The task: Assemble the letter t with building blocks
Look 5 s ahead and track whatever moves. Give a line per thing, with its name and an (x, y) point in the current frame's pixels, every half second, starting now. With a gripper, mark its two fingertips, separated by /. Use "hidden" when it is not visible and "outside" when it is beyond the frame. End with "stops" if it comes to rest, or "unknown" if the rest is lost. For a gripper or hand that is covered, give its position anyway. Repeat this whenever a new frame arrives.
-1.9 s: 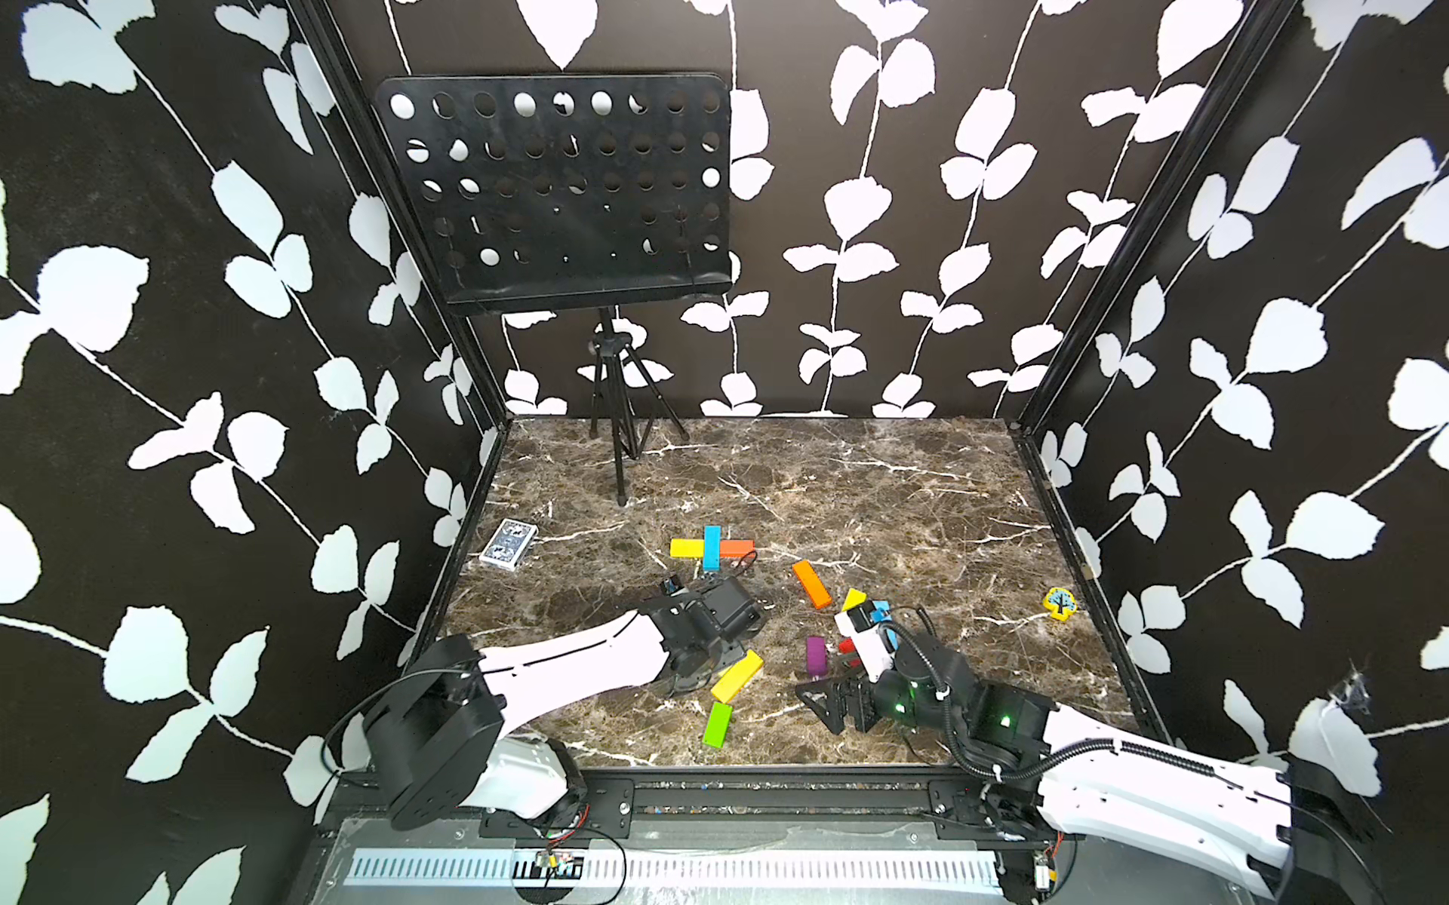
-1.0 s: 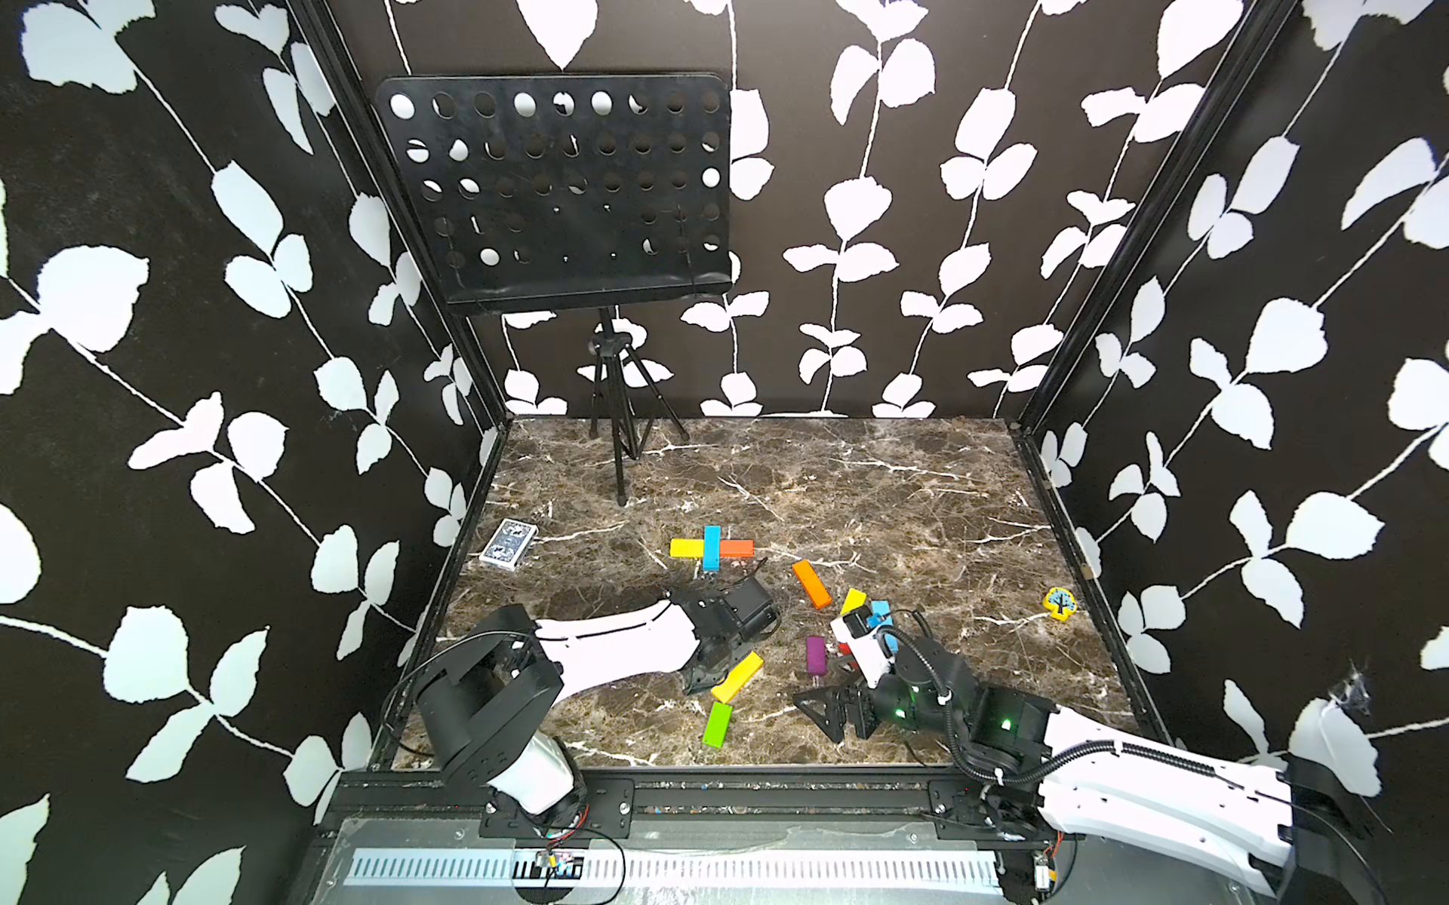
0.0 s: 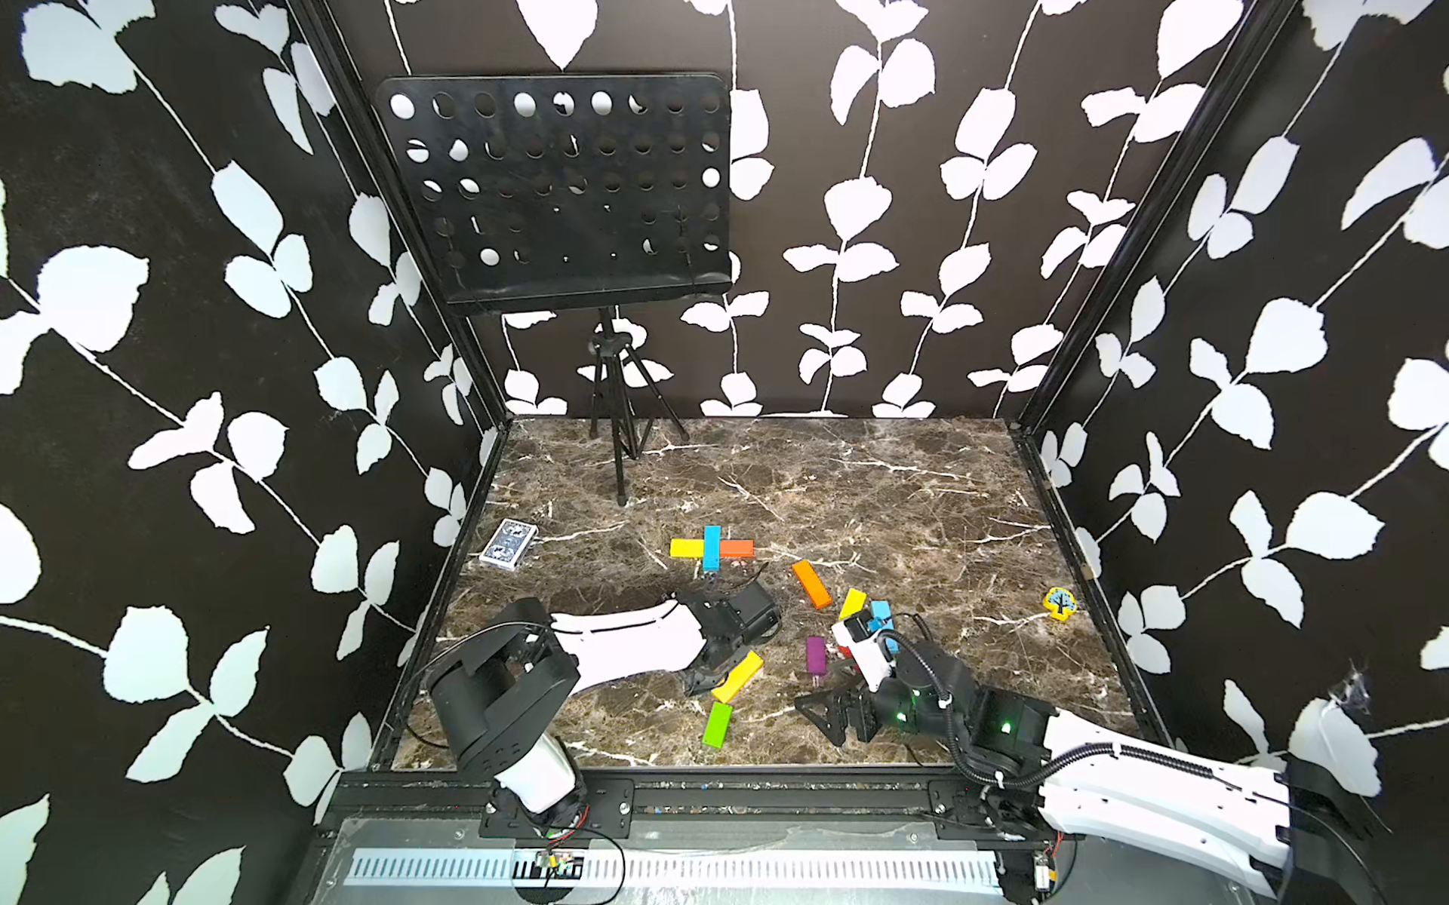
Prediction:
robot's left gripper: (704, 673)/(723, 655) (704, 670)/(716, 659) (689, 606)/(704, 601) (699, 596)/(714, 596) (705, 599)/(719, 598) (702, 597)/(716, 596) stops
robot's right gripper: (794, 703)/(825, 671) (794, 703)/(825, 672) (786, 681)/(822, 651) (805, 597)/(843, 590) (794, 599)/(828, 596) stops

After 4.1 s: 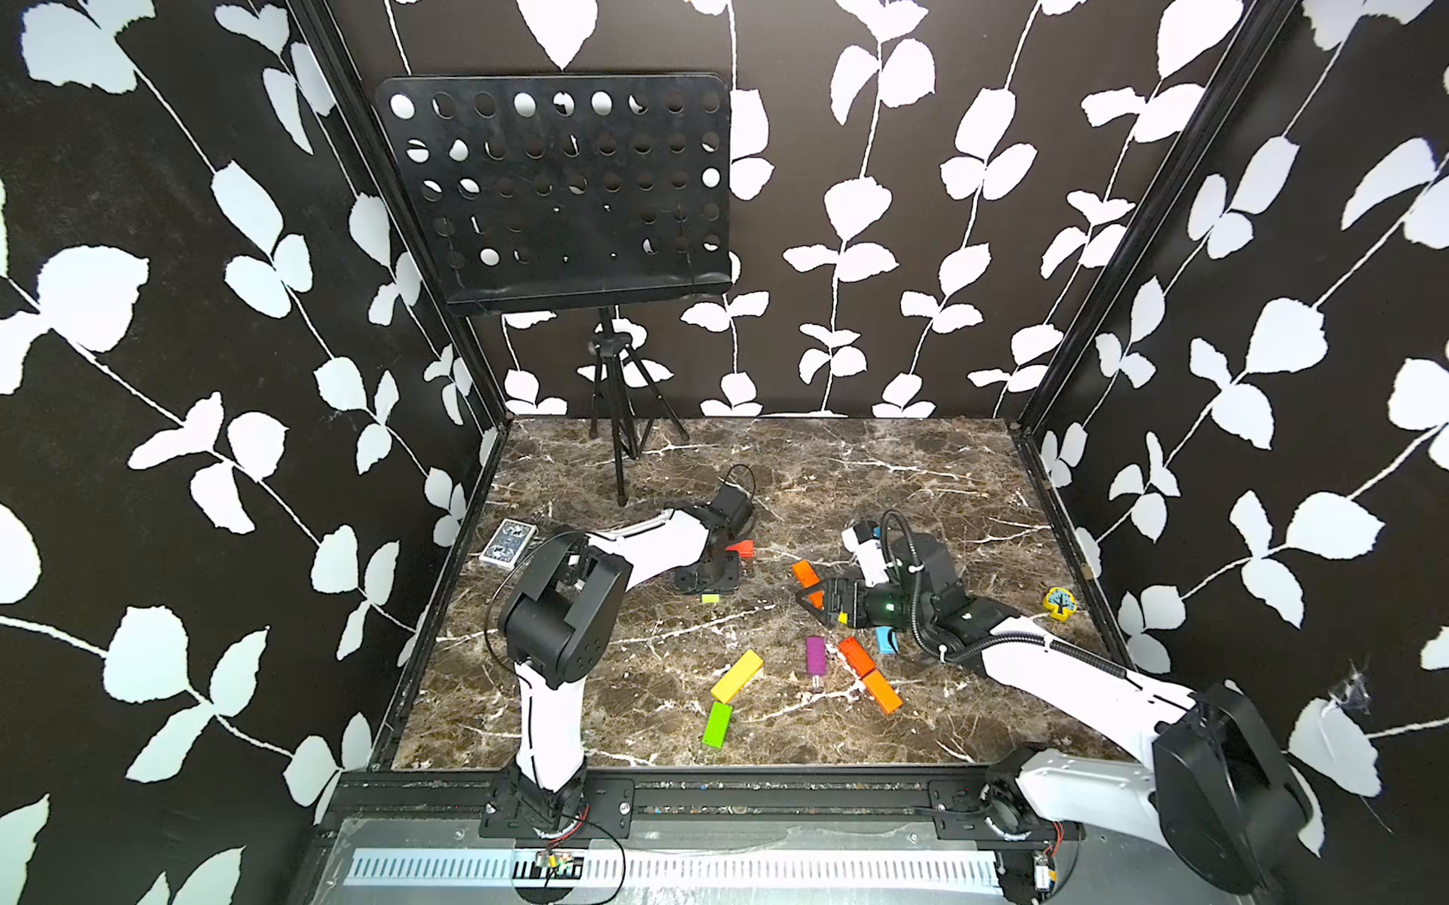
robot's left gripper: (699, 589)/(720, 588) (698, 588)/(720, 588) (700, 586)/(719, 586) (696, 584)/(719, 585) (694, 584)/(720, 585) (682, 584)/(727, 587) (702, 591)/(750, 599) (700, 680)/(729, 690) (708, 704)/(737, 714) (703, 717)/(730, 726) (707, 721)/(727, 727)
robot's right gripper: (796, 597)/(829, 596) (797, 597)/(830, 595) (797, 598)/(830, 595) (799, 598)/(832, 595) (802, 603)/(835, 600) (808, 607)/(840, 604) (806, 636)/(838, 626) (786, 696)/(822, 677) stops

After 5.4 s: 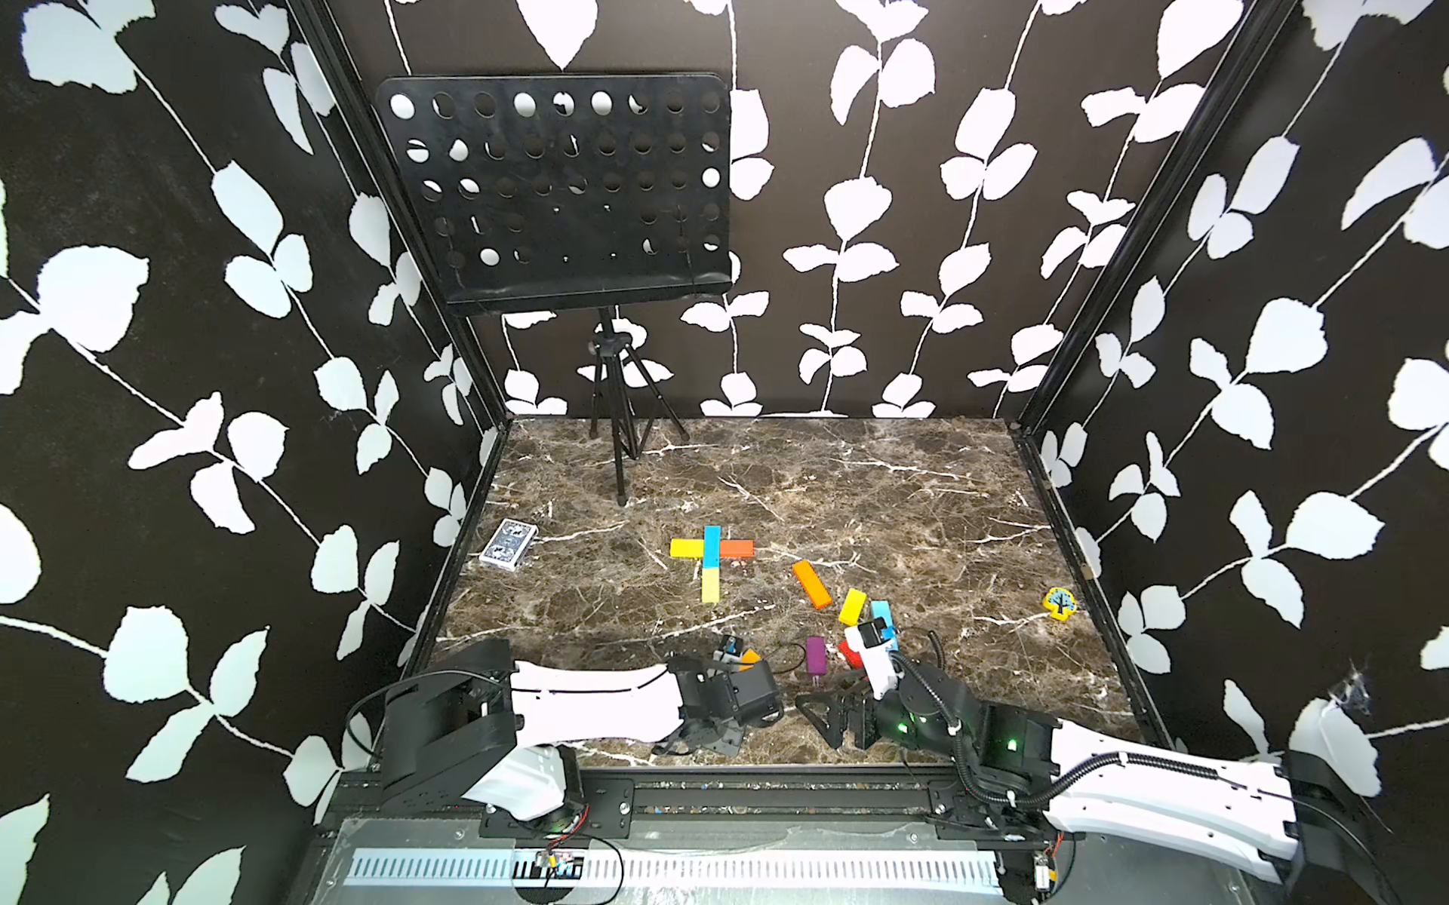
robot's left gripper: (708, 722)/(724, 727) (660, 714)/(676, 717) (674, 670)/(690, 671) (704, 651)/(719, 652) (706, 646)/(721, 647) (703, 644)/(718, 645) (703, 638)/(718, 639) (702, 632)/(716, 633) (702, 628)/(716, 628) stops
robot's right gripper: (795, 699)/(830, 679) (796, 700)/(830, 680) (789, 675)/(826, 658) (793, 645)/(827, 634) (798, 639)/(831, 630) stops

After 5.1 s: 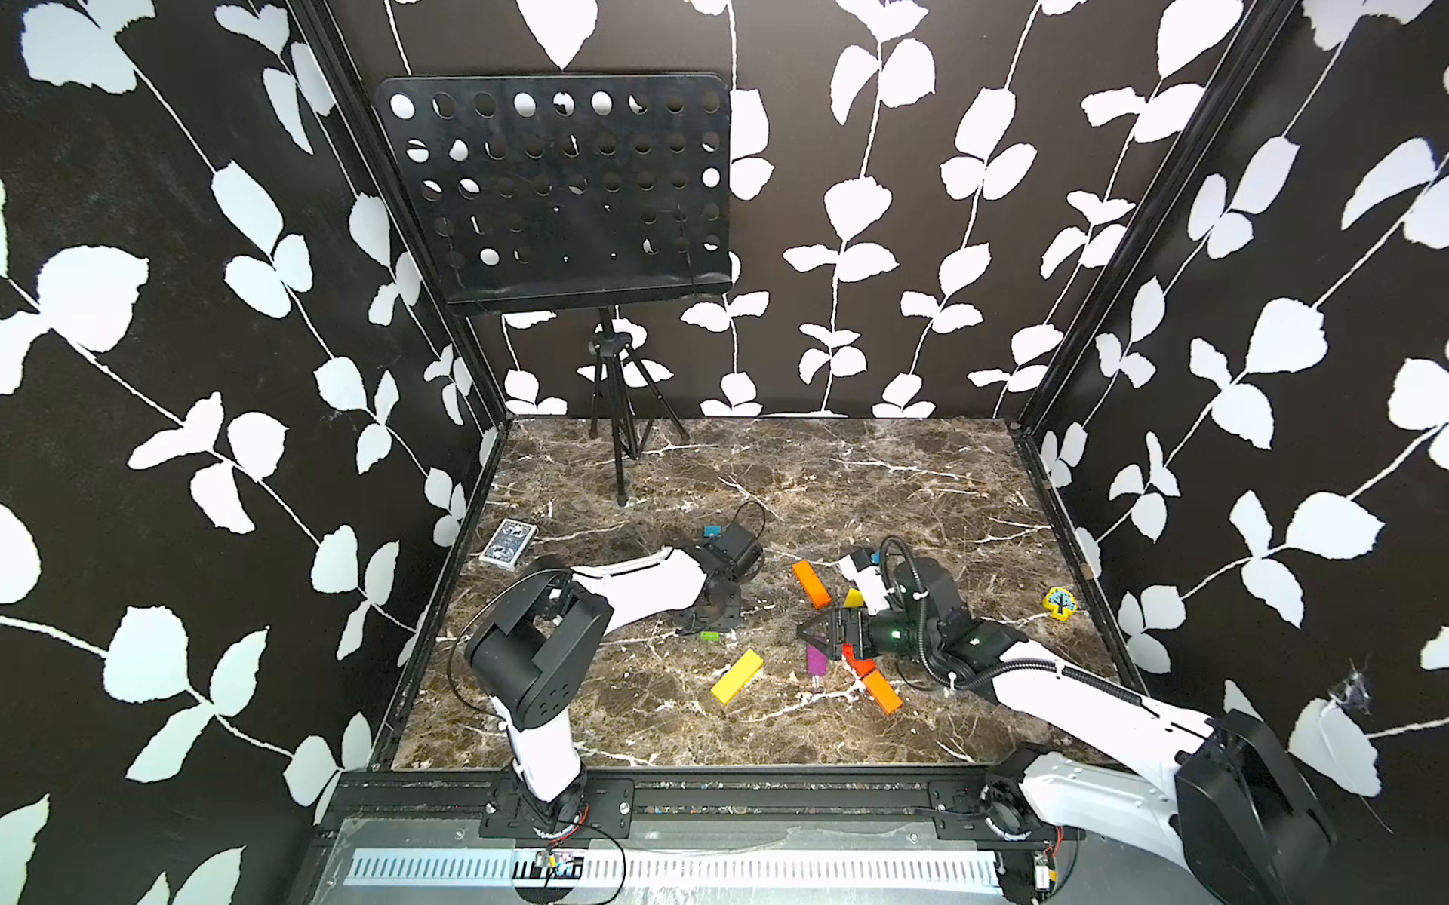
robot's left gripper: (702, 620)/(717, 621) (702, 620)/(716, 620) (702, 618)/(716, 618) (699, 618)/(718, 618) (694, 617)/(720, 617) (688, 611)/(727, 615) (714, 604)/(747, 622) (738, 649)/(759, 675) (736, 663)/(756, 688) stops
robot's right gripper: (797, 631)/(828, 626) (797, 631)/(828, 626) (798, 632)/(828, 628) (798, 634)/(829, 629) (798, 633)/(829, 629) (797, 635)/(828, 631) (813, 656)/(842, 651) (810, 704)/(839, 688) stops

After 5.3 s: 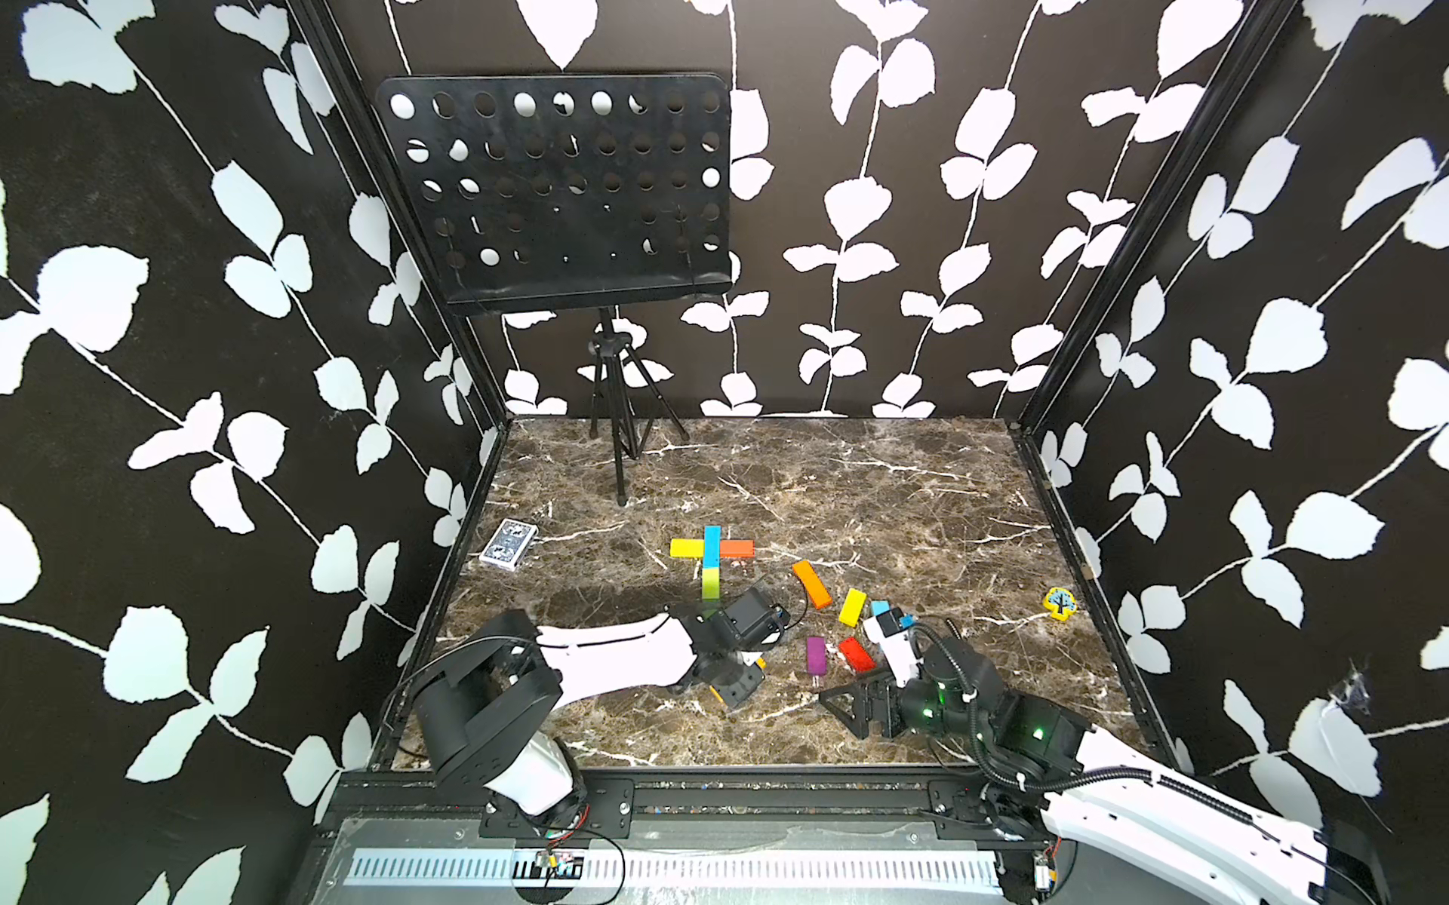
long yellow block: (738, 676) (752, 655) (765, 634) (766, 621) (756, 623) stops
robot's left gripper: (736, 668)/(746, 681) (756, 639)/(764, 654) (777, 603)/(782, 619) (764, 618)/(766, 634) (758, 614)/(759, 629) (757, 619)/(759, 634) (754, 622)/(755, 637) (754, 619)/(755, 634) (753, 619)/(755, 637) (753, 614)/(755, 637) (759, 577)/(765, 603)
robot's right gripper: (818, 697)/(851, 680) (828, 660)/(862, 647) (837, 620)/(871, 613) (849, 605)/(880, 607) stops

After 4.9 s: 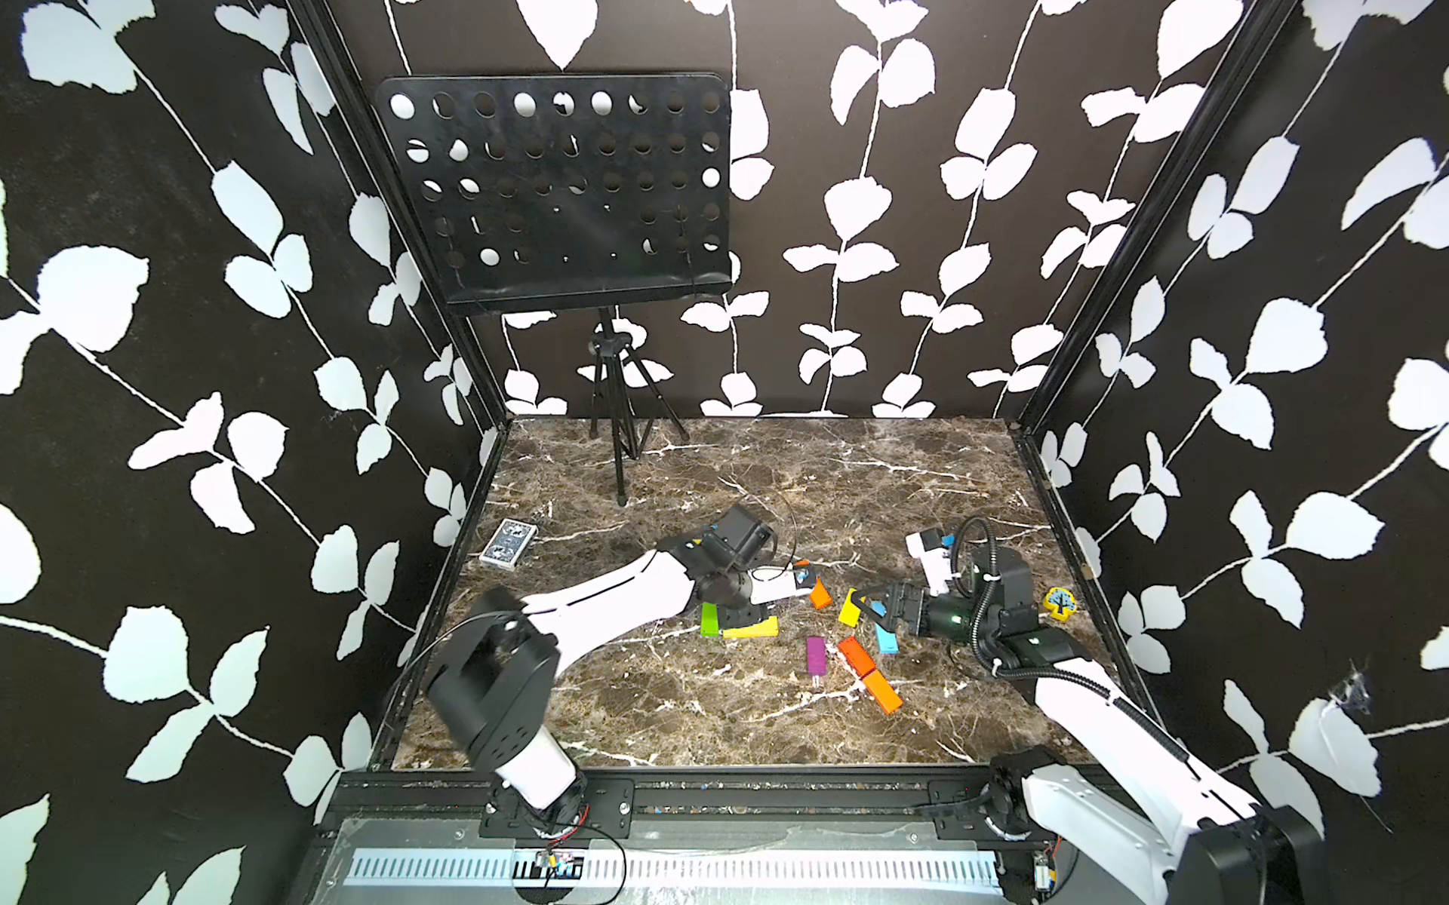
robot's left gripper: (759, 590)/(763, 615) (706, 585)/(736, 617) (669, 622)/(708, 615) (672, 630)/(708, 618) (668, 632)/(705, 619) (666, 628)/(703, 617) (665, 628)/(703, 617) (665, 629)/(703, 617) (665, 629)/(703, 618) (665, 631)/(703, 620) (661, 630)/(681, 625)
robot's right gripper: (851, 598)/(877, 600) (831, 604)/(859, 603) (794, 609)/(813, 606) (786, 624)/(799, 622) (782, 623)/(791, 621) (776, 626)/(787, 625) (775, 626)/(788, 625) (773, 626)/(787, 625) (773, 627)/(787, 626) (771, 626)/(787, 625) (781, 622)/(798, 620)

